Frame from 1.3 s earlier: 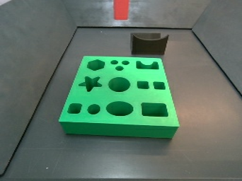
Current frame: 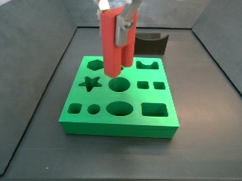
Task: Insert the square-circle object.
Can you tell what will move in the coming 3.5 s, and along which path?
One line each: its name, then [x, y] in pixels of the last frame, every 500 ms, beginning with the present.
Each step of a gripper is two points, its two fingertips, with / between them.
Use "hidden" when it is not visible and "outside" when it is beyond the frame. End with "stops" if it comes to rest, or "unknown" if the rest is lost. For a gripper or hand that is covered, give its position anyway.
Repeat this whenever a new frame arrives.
red square-circle peg: [119, 41] [118, 50] [107, 59] [87, 73] [82, 82] [81, 87] [79, 89] [80, 95]
gripper: [122, 42]/[105, 36] [115, 54]/[105, 45] [103, 59]/[101, 48] [69, 82]/[73, 69] [69, 87]/[75, 73] [69, 92]/[75, 78] [65, 94]/[72, 80] [67, 100]/[73, 86]

